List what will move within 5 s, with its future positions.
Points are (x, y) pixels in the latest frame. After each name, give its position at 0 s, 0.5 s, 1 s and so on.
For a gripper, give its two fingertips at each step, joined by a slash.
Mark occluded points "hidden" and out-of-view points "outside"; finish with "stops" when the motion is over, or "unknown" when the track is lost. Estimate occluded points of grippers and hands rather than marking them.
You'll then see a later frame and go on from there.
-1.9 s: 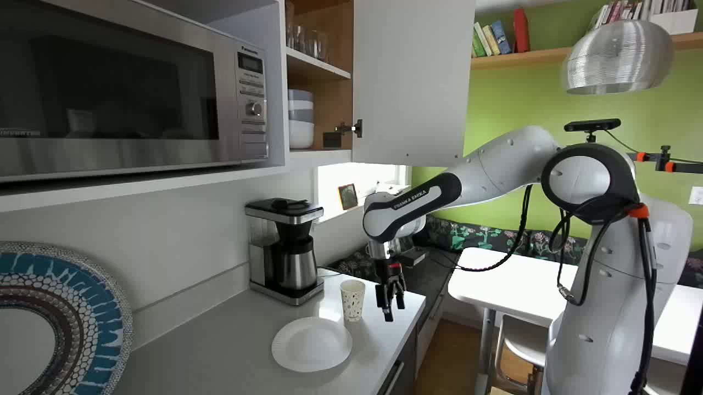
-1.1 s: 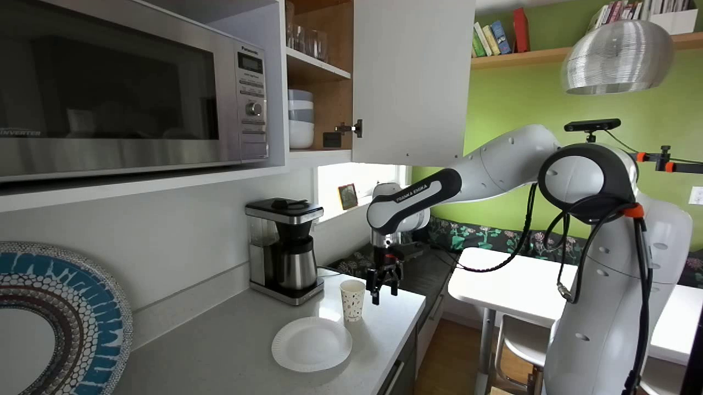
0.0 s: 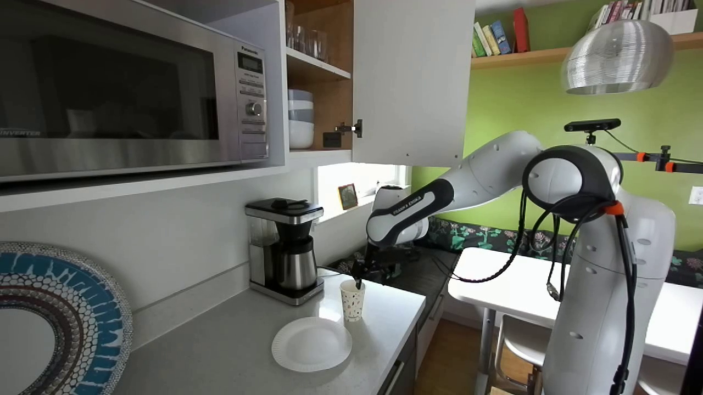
patterned paper cup: (353, 300) (353, 300) (351, 291) (350, 283) (348, 257) (348, 252) (345, 233) (337, 198) (329, 163) (329, 149) (336, 150)
gripper: (382, 284)/(359, 288) (377, 291)/(358, 293) (368, 293)/(363, 293) (363, 282)/(362, 282) (360, 249)/(359, 249) (360, 242)/(359, 242) (358, 225)/(357, 225) (354, 187)/(354, 187) (345, 158)/(344, 158) (343, 141)/(342, 141) (351, 146)/(350, 146)

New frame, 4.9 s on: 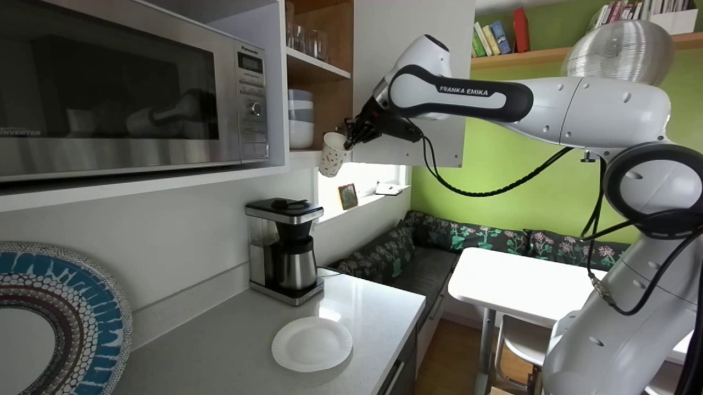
patterned paper cup: (333, 155) (344, 137) (331, 129) (317, 121) (304, 115) (304, 122) (304, 128) stops
gripper: (348, 148)/(347, 148) (359, 131)/(358, 131) (346, 121)/(345, 121) (333, 116)/(332, 115) (318, 115)/(317, 115) (317, 123)/(317, 122) (321, 128)/(314, 124) (326, 129)/(306, 118) (320, 125)/(295, 114) (319, 125)/(304, 118) (313, 120)/(312, 119)

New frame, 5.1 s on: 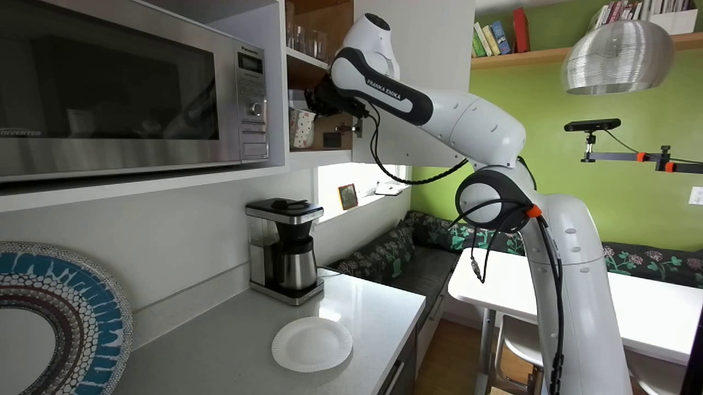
gripper: (313, 119)/(312, 118) (311, 118)/(309, 118) (317, 119)/(301, 112) (336, 115)/(311, 103) (351, 140)/(328, 126) (359, 179)/(338, 166) (367, 242)/(349, 233) (371, 257)/(352, 251) (369, 269)/(351, 261) (359, 297)/(346, 288) (355, 309)/(343, 302)

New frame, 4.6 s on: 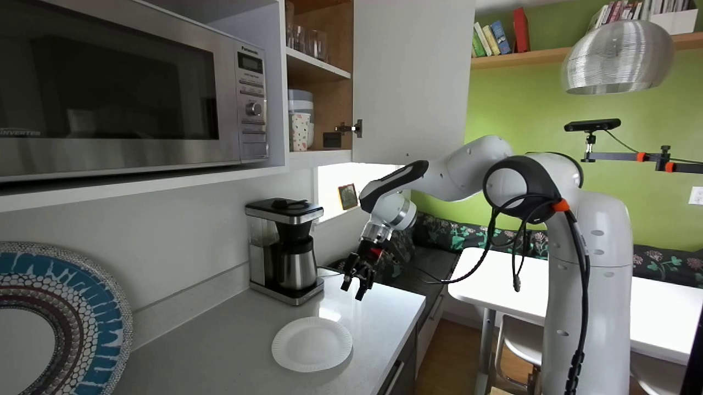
white paper plate: (312, 343) (312, 343) (312, 343) (312, 343) (312, 343) (312, 344) (307, 345) (302, 347) (298, 328) (298, 287) (302, 260)
gripper: (358, 300)/(345, 292) (355, 311)/(343, 304) (349, 316)/(337, 311) (346, 323)/(335, 318) (343, 325)/(331, 320) (339, 326)/(330, 322) (333, 330)/(331, 328) (328, 326)/(328, 326) (323, 300)/(323, 299) (324, 261)/(324, 261) (331, 238)/(331, 237)

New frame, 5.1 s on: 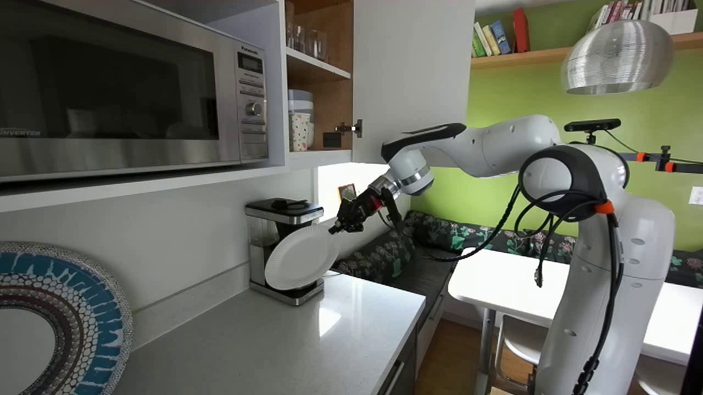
white paper plate: (302, 257) (313, 239) (324, 222) (334, 205) (336, 200) (345, 162) (356, 133) (364, 109) (363, 85) (352, 88) (335, 95)
gripper: (331, 236)/(331, 236) (333, 222)/(333, 222) (352, 203)/(352, 203) (365, 189)/(365, 189) (365, 185)/(365, 185) (376, 149)/(376, 149) (388, 124)/(388, 124) (398, 103)/(398, 103) (398, 85)/(398, 85) (383, 91)/(383, 91) (367, 98)/(367, 97)

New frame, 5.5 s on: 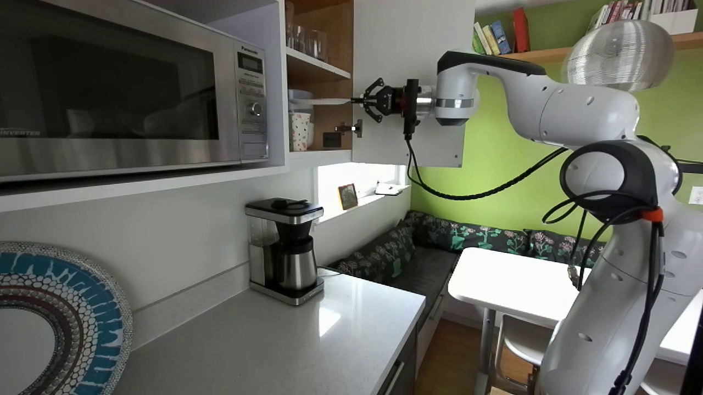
white paper plate: (322, 102) (310, 105) (304, 107) stops
gripper: (351, 102)/(351, 102) (338, 106)/(338, 106) (331, 107)/(331, 107) (329, 111)/(328, 107) (333, 114)/(332, 93) (345, 117)/(341, 89) (366, 121)/(355, 95) (392, 129)/(375, 109) (410, 124)/(395, 106) (423, 122)/(412, 108) (469, 116)/(461, 111)

